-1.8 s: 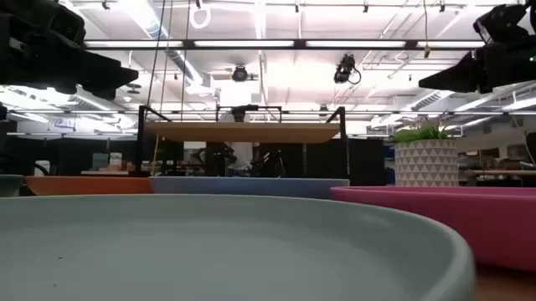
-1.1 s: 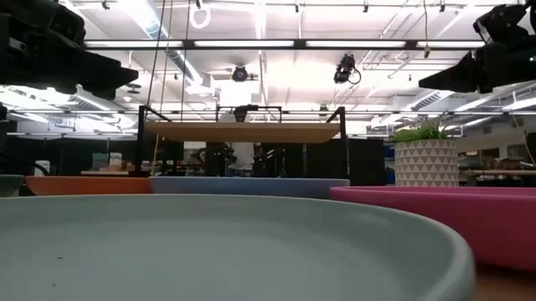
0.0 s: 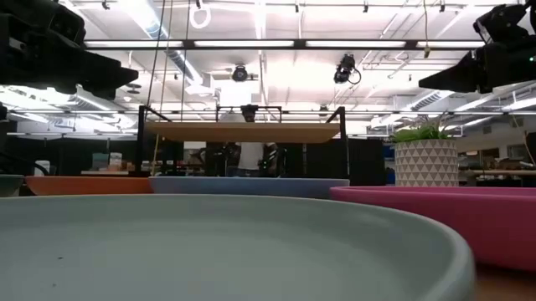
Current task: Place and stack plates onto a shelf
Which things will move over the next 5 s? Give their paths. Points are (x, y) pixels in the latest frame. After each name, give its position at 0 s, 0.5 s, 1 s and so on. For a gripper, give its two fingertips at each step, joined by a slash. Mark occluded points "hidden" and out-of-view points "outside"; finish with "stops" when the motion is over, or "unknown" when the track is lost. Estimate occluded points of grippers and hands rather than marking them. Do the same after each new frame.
robot's left gripper: (136, 75)/(119, 67) (136, 75)/(119, 66) (136, 75)/(119, 67) (136, 75)/(119, 66) (137, 59)/(121, 39) (123, 15)/outside outside outside (141, 13)/outside stops
robot's right gripper: (418, 85)/(418, 85) (418, 85)/(418, 85) (418, 85)/(418, 85) (418, 85)/(418, 85) (417, 74)/(416, 76) (412, 38)/(407, 49) (368, 102)/(366, 107) (395, 165)/(389, 164) (410, 198)/(395, 190) (403, 192)/(401, 191) (344, 80)/(343, 80)

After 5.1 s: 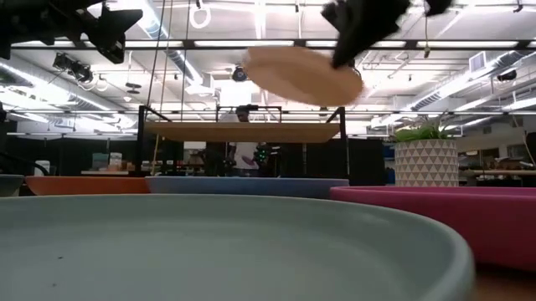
peach plate: (303, 76) (294, 88) (291, 105) (293, 116) stops
orange plate: (99, 187) (99, 187) (99, 187) (99, 187) (99, 187) (99, 187) (99, 187) (99, 187) (100, 177) (128, 125) (199, 32)
robot's left gripper: (142, 13)/outside (142, 15)/outside (142, 14)/outside (143, 16)/outside (147, 4)/outside (155, 42)/(138, 27) (125, 126)/(111, 114) (107, 179)/(94, 180) (98, 196)/(92, 198) (94, 66)/(94, 66) (197, 12)/(197, 12)
robot's right gripper: (332, 67)/(332, 67) (307, 88)/(307, 88) (309, 99)/(308, 99) (312, 115)/(309, 115) (304, 81)/(300, 80) (309, 79)/(307, 80) (311, 89)/(313, 87) (303, 99)/(307, 98) (301, 99)/(305, 98) (304, 100)/(307, 99) (310, 97)/(313, 95)

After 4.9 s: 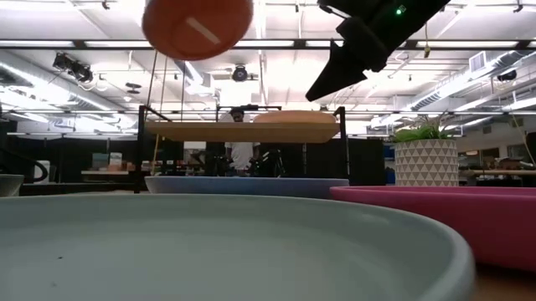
orange plate: (198, 23) (206, 95) (205, 108) (204, 115) stops
dark green plate: (7, 186) (7, 186) (7, 186) (7, 186) (7, 186) (7, 186) (7, 186) hidden (88, 27) (182, 69) (211, 97)
robot's left gripper: outside (207, 84)/(207, 84) (205, 112)/(204, 112) (204, 109)/(202, 110) (160, 80)/(142, 74) (19, 143)/outside (12, 189)/outside outside (160, 66)/(160, 66) (202, 67)/(202, 67) (192, 104)/(192, 104)
robot's right gripper: (310, 98)/(313, 96) (308, 91)/(311, 90) (308, 91)/(312, 90) (308, 90)/(312, 89) (308, 90)/(312, 89) (306, 88)/(310, 88) (305, 87)/(308, 87) stops

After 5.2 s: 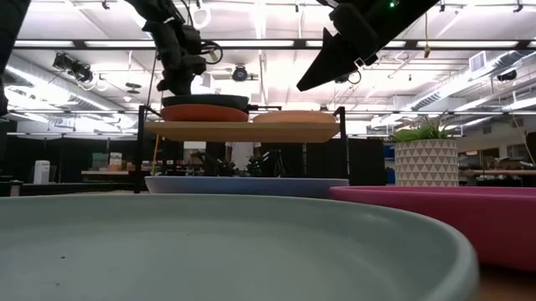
blue plate: (247, 190) (247, 190) (247, 190) (247, 190) (244, 189) (228, 185) (212, 181) (214, 87) (212, 69) (207, 94) (207, 103)
robot's left gripper: (190, 107)/(190, 107) (193, 100)/(197, 98) (221, 53)/(219, 48) (176, 79)/(170, 74) (159, 118)/(148, 113) (158, 176)/(132, 180) (141, 201)/(137, 202) (137, 70)/(137, 70) (199, 63)/(198, 63) (197, 94)/(197, 94) (204, 78)/(198, 77)
robot's right gripper: (301, 88)/(305, 87) (300, 89)/(304, 88) (305, 111)/(309, 111) (317, 147)/(321, 148) (325, 154)/(327, 153) (321, 149)/(324, 149) (324, 148)/(326, 149) (350, 129)/(352, 128) (353, 120)/(354, 119) stops

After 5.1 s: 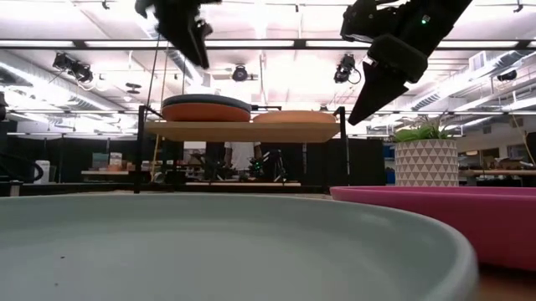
light green plate: (209, 255) (209, 255) (209, 255) (183, 250) (185, 219) (230, 148) (274, 78) (299, 89) (291, 100) (291, 109) (291, 109)
robot's left gripper: (207, 68)/(199, 65) (179, 111)/(171, 100) (158, 178)/(151, 169) (149, 216)/(139, 214) (146, 171)/(146, 171) (219, 68)/(219, 68) (255, 79)/(255, 79) (278, 93)/(278, 92) (271, 100)/(271, 100) (275, 101)/(278, 99) (278, 72)/(278, 66)
robot's right gripper: (352, 122)/(354, 121) (354, 123)/(356, 122) (354, 122)/(355, 121) (353, 118)/(354, 116) (353, 118)/(354, 116) (362, 111)/(362, 110) (375, 123)/(375, 119) (376, 88)/(378, 87) (378, 83)/(380, 82) stops

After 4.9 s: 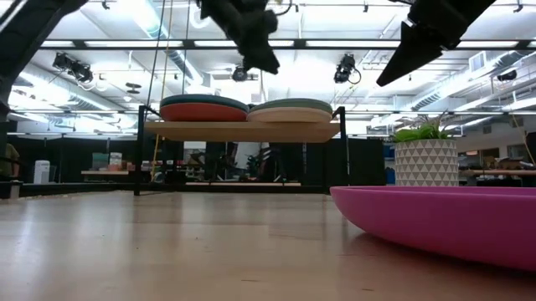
salmon plate: hidden hidden hidden hidden hidden hidden hidden hidden hidden (311, 59) (301, 72)
robot's left gripper: (278, 73)/(279, 67) (295, 73)/(292, 71) (298, 92)/(298, 90) (298, 80)/(297, 79) (276, 50)/(267, 41) (218, 81)/(201, 74) (183, 97)/(168, 90) (179, 104)/(167, 98) (185, 97)/(173, 91) (177, 129)/(166, 127) (168, 151)/(158, 150)
robot's right gripper: (380, 84)/(382, 84) (381, 85)/(383, 85) (384, 85)/(386, 84) (385, 85)/(387, 84) (438, 121)/(437, 121) (464, 174)/(463, 170) (463, 185)/(463, 182) (472, 206)/(471, 201) (432, 128)/(432, 127) (341, 52)/(341, 52) (305, 68)/(305, 68)

